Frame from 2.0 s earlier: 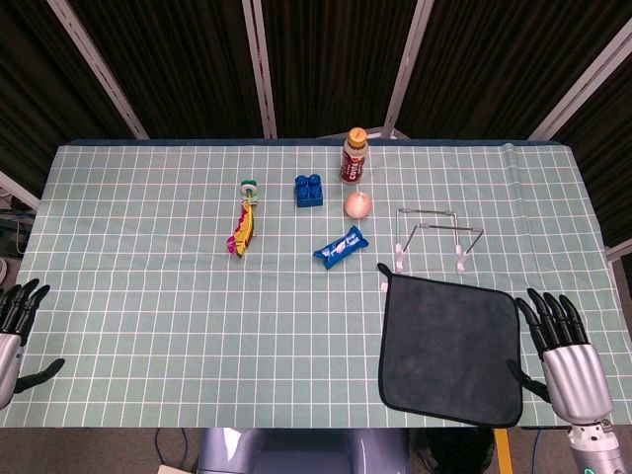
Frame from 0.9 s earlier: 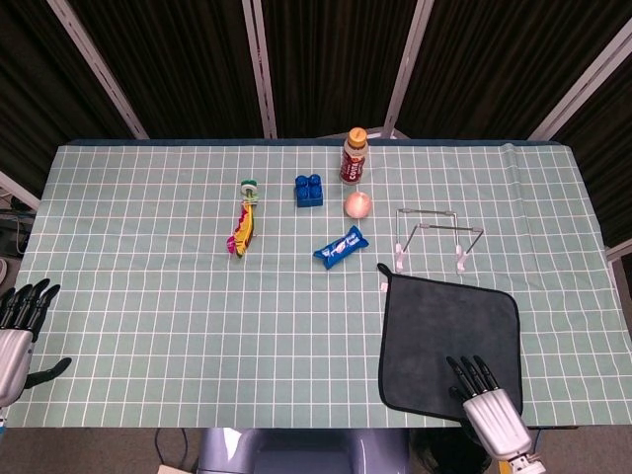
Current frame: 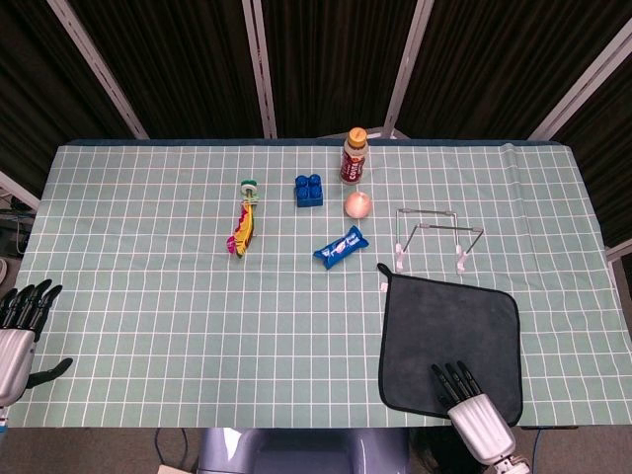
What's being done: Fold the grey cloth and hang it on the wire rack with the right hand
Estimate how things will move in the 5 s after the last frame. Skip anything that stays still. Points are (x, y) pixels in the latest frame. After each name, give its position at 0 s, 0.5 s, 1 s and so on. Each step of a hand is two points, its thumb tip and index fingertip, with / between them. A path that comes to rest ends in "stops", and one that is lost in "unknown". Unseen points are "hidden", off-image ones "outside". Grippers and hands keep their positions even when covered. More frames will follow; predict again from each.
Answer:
grey and blue cloth: (450, 349) (450, 347) (450, 344) (448, 329) (450, 317) stops
right robot hand: (446, 409)/(438, 397) (447, 406)/(441, 395) (446, 393)/(442, 382) (450, 341)/(446, 330) (452, 297)/(450, 288) (461, 285)/(462, 276) (462, 285)/(462, 276) (465, 284)/(466, 275) (457, 308)/(459, 261) (472, 318)/(471, 298) (485, 341)/(481, 317)

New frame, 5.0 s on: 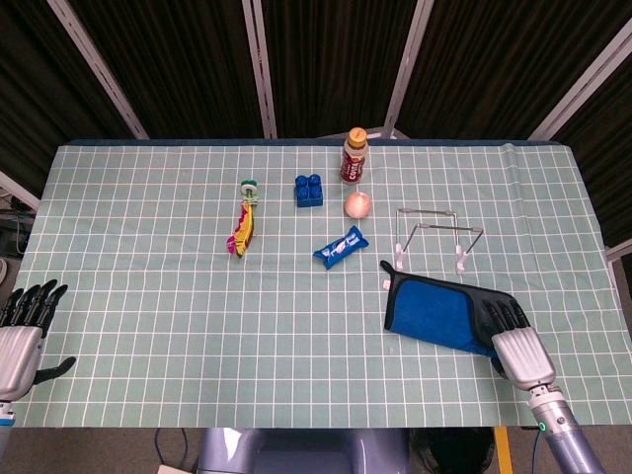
right robot hand: (485, 341)/(481, 317) (488, 329)/(484, 312) (506, 317)/(505, 301) (506, 316)/(500, 294) (479, 326)/(458, 282) (412, 310)/(397, 289) (387, 318)/(374, 299) (382, 316)/(369, 306) (388, 312)/(378, 302) (392, 312)/(385, 302) (397, 316)/(393, 305)

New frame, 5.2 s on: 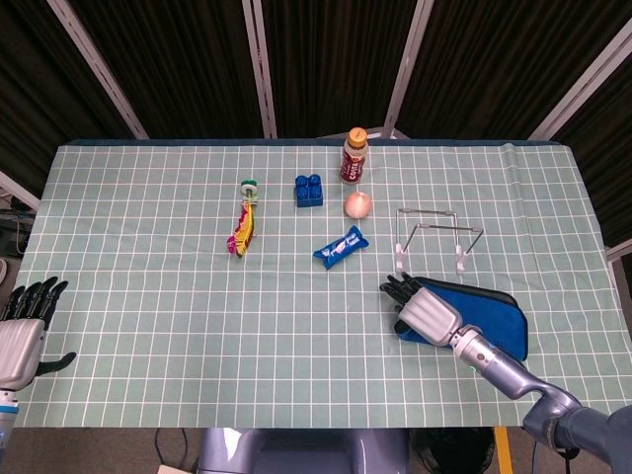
grey and blue cloth: (460, 317) (447, 318) (433, 273) (454, 284) (442, 260) (438, 238) (441, 229) (439, 224) (436, 223) (438, 242) (438, 247)
left robot hand: (75, 354)/(67, 282) (74, 355)/(65, 281) (62, 355)/(46, 281) (57, 355)/(38, 280) (56, 351)/(38, 277) (57, 350)/(40, 276) (59, 349)/(43, 275) (60, 347)/(44, 275) (62, 346)/(47, 275) stops
right robot hand: (399, 318)/(396, 306) (403, 297)/(404, 283) (462, 267)/(466, 248) (476, 260)/(478, 244) (467, 228)/(472, 212) (470, 200)/(477, 184) (468, 184)/(476, 167) (458, 173)/(466, 156) (453, 168)/(460, 154) (449, 184)/(461, 130) (460, 204)/(475, 135)

